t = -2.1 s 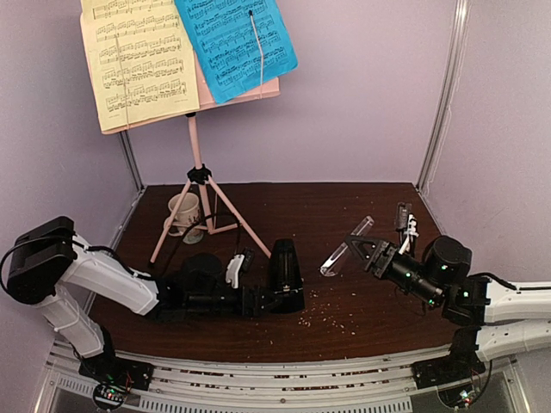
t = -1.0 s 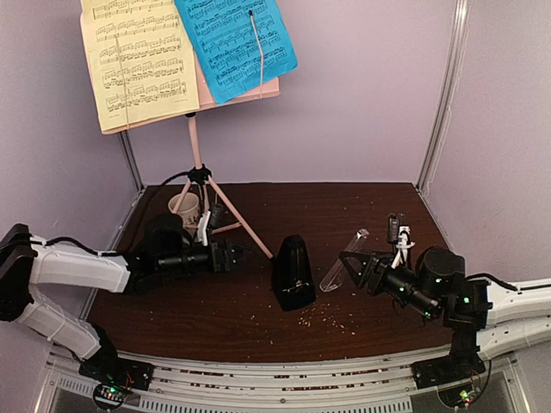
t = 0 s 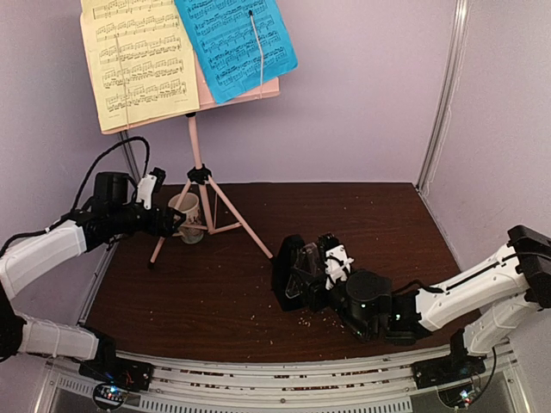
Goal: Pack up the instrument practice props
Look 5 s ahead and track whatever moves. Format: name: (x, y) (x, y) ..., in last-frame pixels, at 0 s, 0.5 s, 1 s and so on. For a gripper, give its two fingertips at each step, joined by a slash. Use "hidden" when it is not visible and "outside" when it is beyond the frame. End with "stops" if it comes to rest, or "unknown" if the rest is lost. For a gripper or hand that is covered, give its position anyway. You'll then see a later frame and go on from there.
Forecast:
right gripper: (293, 272)/(306, 269) (290, 274)/(304, 270) (289, 274)/(304, 271) (289, 274)/(304, 271) (290, 274)/(305, 271) (289, 274)/(304, 272) (289, 275)/(304, 272) (288, 275)/(303, 272) (286, 276)/(305, 271) (282, 278)/(310, 269) (281, 279)/(318, 267)

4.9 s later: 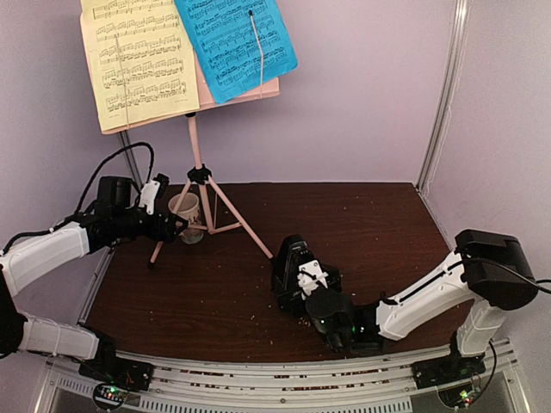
left gripper: (189, 225)/(188, 220) (184, 223)/(182, 218) (187, 224)/(186, 218) (231, 237)/(216, 221) (280, 241)/(260, 220) (298, 249)/(282, 229) (313, 255)/(301, 237) (309, 251)/(299, 238) (307, 250)/(299, 238) (308, 250)/(300, 239) (311, 256)/(303, 245)
right gripper: (278, 280)/(315, 268) (307, 273)/(342, 260) (342, 259)/(374, 251) (361, 244)/(379, 240) (370, 239)/(387, 237) (370, 241)/(387, 239) stops

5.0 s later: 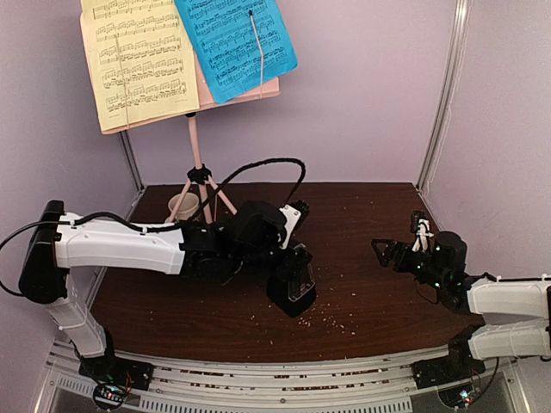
black metronome: (292, 280) (292, 280) (292, 280) (292, 280) (292, 280) (295, 282) (310, 292) (321, 298) (321, 298) (317, 296) (308, 294)
clear plastic metronome cover: (300, 274) (300, 274) (300, 274) (300, 274) (300, 274) (305, 276) (324, 283) (337, 288) (337, 288) (332, 287) (324, 285)
left gripper: (311, 257)/(303, 245) (299, 252)/(289, 242) (264, 261)/(261, 256) (262, 267)/(261, 263) (266, 272)/(264, 268) (275, 277)/(273, 273) (287, 300)/(285, 295) (309, 295)/(301, 279) (335, 264)/(319, 231) (337, 283)/(330, 255) (326, 283)/(320, 259)
right gripper: (372, 242)/(387, 242) (375, 243)/(390, 243) (367, 260)/(373, 259) (340, 297)/(344, 295) (324, 298)/(328, 296) (320, 297)/(324, 294) (344, 287)/(349, 285) (364, 282)/(371, 280) (367, 287)/(375, 285) (367, 291)/(376, 289) (363, 295)/(374, 292)

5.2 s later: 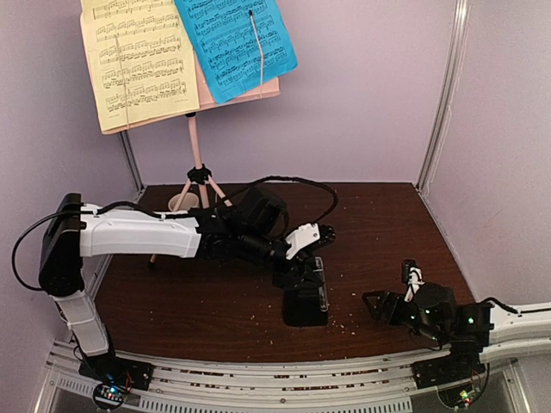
black metronome: (306, 293) (293, 284) (288, 280) (288, 277) (288, 274) (289, 276) (289, 277) (289, 277) (288, 276) (290, 278) (293, 282)
clear plastic metronome cover: (322, 284) (308, 273) (302, 268) (302, 264) (300, 261) (302, 262) (302, 262) (302, 262) (301, 262) (303, 264) (306, 271)
left gripper: (322, 283)/(317, 261) (309, 270)/(302, 252) (303, 264)/(295, 248) (302, 261)/(294, 245) (301, 256)/(293, 241) (302, 256)/(293, 240) (303, 256)/(293, 241) (303, 256)/(294, 241) (303, 256)/(294, 240) (304, 259)/(295, 243) (306, 273)/(300, 251)
right gripper: (362, 296)/(373, 293) (323, 310)/(336, 307) (294, 316)/(312, 312) (282, 316)/(302, 310) (289, 313)/(308, 308) (300, 316)/(317, 313) (288, 318)/(306, 311) (288, 316)/(304, 308) (293, 312)/(307, 306) (294, 316)/(311, 309) (304, 316)/(327, 303)

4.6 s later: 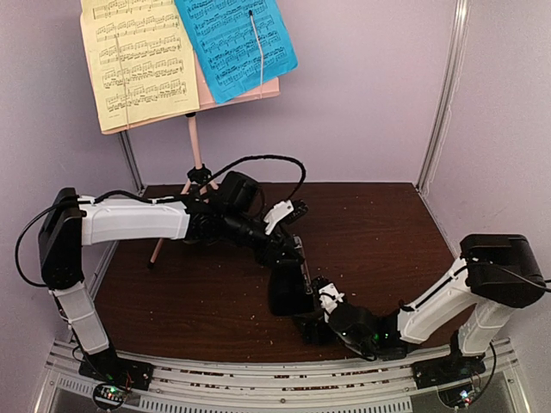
black metronome: (290, 279) (294, 284) (295, 286) (295, 286) (295, 286) (295, 286) (294, 286) (316, 278) (348, 264) (377, 248) (387, 243)
clear plastic metronome cover: (303, 265) (308, 273) (310, 277) (310, 277) (310, 277) (310, 277) (309, 278) (328, 270) (356, 257) (382, 241) (392, 236)
left gripper: (304, 261)/(295, 244) (306, 278)/(302, 253) (288, 255)/(281, 227) (254, 207)/(238, 180) (243, 202)/(225, 180) (245, 204)/(226, 183) (245, 205)/(226, 185) (242, 204)/(223, 185) (238, 200)/(217, 181) (230, 192)/(211, 174) (223, 185)/(201, 167)
right gripper: (294, 318)/(313, 311) (308, 315)/(332, 300) (321, 290)/(348, 274) (328, 241)/(354, 229) (301, 243)/(318, 223) (292, 260)/(300, 242) (289, 265)/(297, 249) (311, 253)/(322, 241) (343, 235)/(358, 228) (375, 219)/(390, 215) (381, 202)/(398, 199)

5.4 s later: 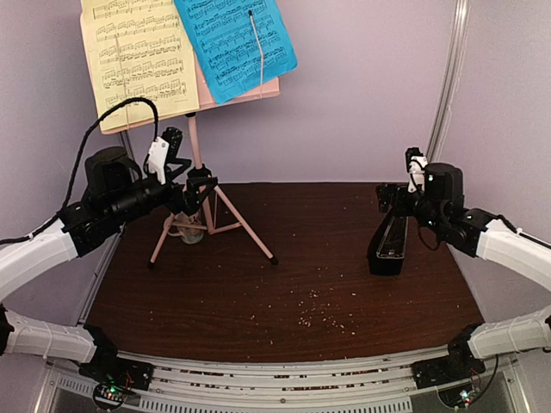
pink tripod music stand: (192, 134) (192, 134) (192, 134) (193, 135) (195, 135) (197, 137) (225, 142) (271, 149) (286, 152) stops
yellow sheet music: (140, 60) (140, 60) (140, 60) (141, 61) (145, 61) (147, 63) (175, 66) (222, 69) (237, 70) stops
blue sheet music: (237, 43) (237, 43) (237, 43) (238, 43) (240, 43) (242, 44) (278, 48) (337, 55) (355, 58) stops
left gripper: (217, 181)/(191, 163) (205, 199)/(185, 186) (197, 218)/(190, 215) (195, 201)/(189, 198) (196, 199)/(189, 195) (197, 197)/(189, 193) (222, 204)/(214, 201) (260, 215)/(251, 209) (273, 233)/(261, 219) (233, 222)/(223, 212) (182, 202)/(176, 199)
right gripper: (377, 189)/(396, 186) (376, 189)/(393, 186) (371, 216)/(381, 212) (373, 227)/(381, 223) (370, 234)/(378, 229) (367, 239)/(376, 234) (367, 238)/(375, 233) (337, 255)/(358, 245) (332, 253)/(358, 244) (363, 226)/(383, 219) (398, 194)/(412, 190)

